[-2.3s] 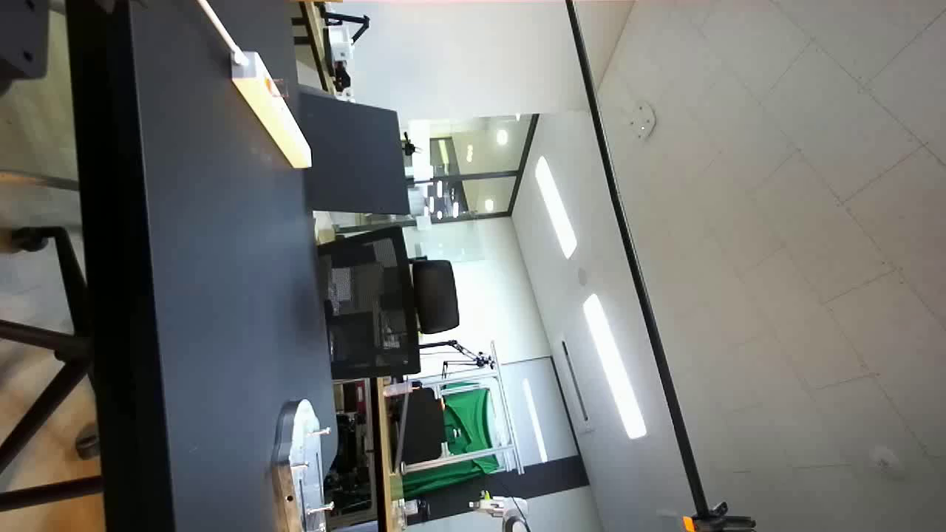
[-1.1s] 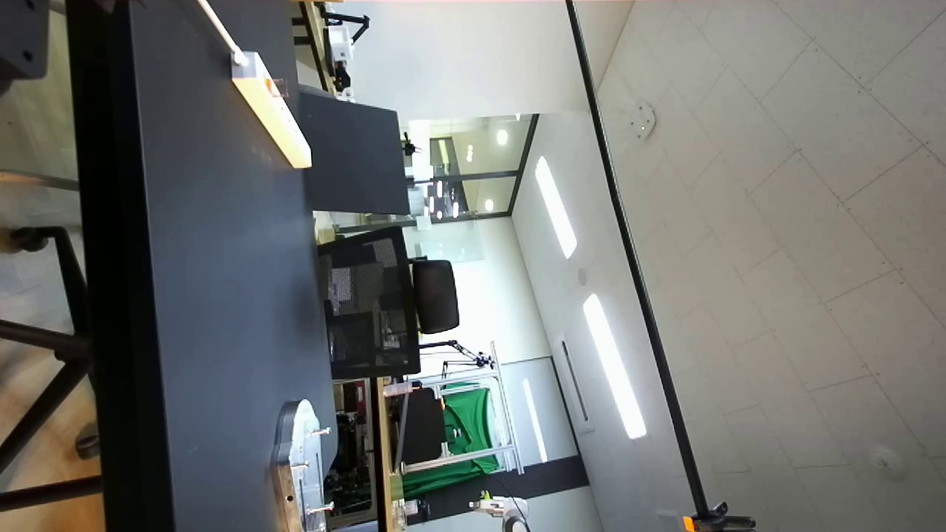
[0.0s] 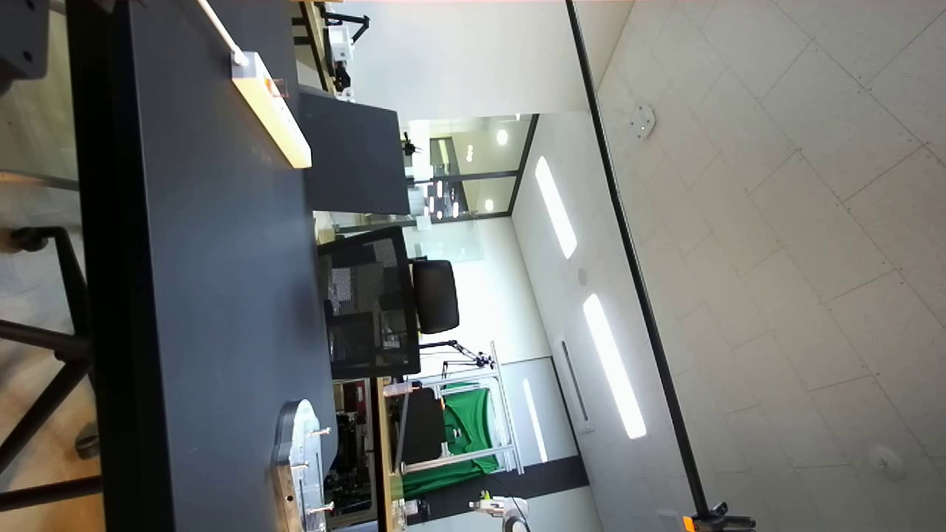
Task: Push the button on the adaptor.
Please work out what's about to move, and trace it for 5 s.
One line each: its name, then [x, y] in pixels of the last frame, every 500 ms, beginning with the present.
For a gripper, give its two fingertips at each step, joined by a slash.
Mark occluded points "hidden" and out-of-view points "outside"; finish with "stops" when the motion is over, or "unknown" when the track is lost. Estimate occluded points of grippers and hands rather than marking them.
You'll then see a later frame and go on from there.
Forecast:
black robot gripper: outside outside outside outside outside [414, 30]/[415, 25] [413, 33]/[414, 29] [411, 38]/[413, 33] [381, 47]/[383, 42] [344, 57]/[346, 53] [310, 65]/[311, 60]

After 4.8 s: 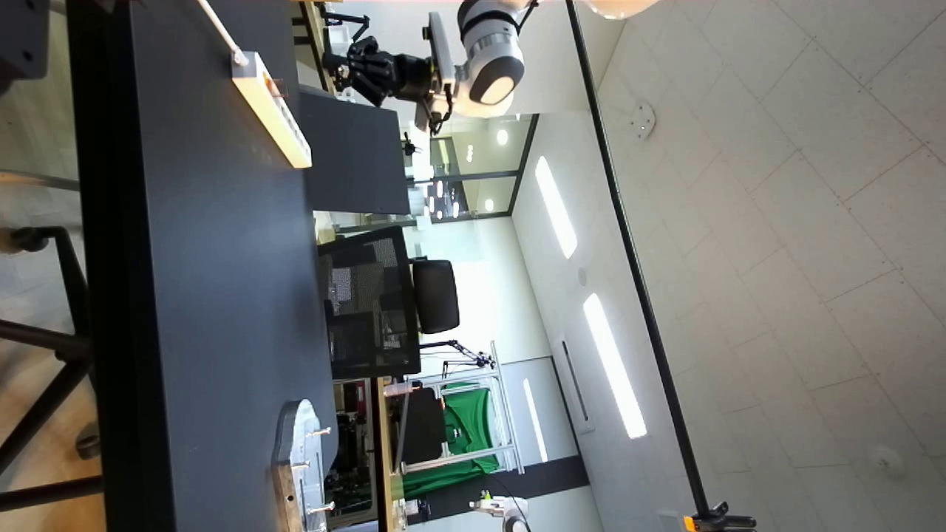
black robot gripper: [322, 64]/[324, 59] [291, 67]/[292, 62] [268, 71]/[268, 66] [268, 76]/[268, 72] [268, 73]/[268, 69] [268, 77]/[268, 73] [264, 77]/[264, 73] [263, 79]/[263, 74] [263, 75]/[263, 70] [262, 67]/[262, 62] [300, 60]/[298, 56]

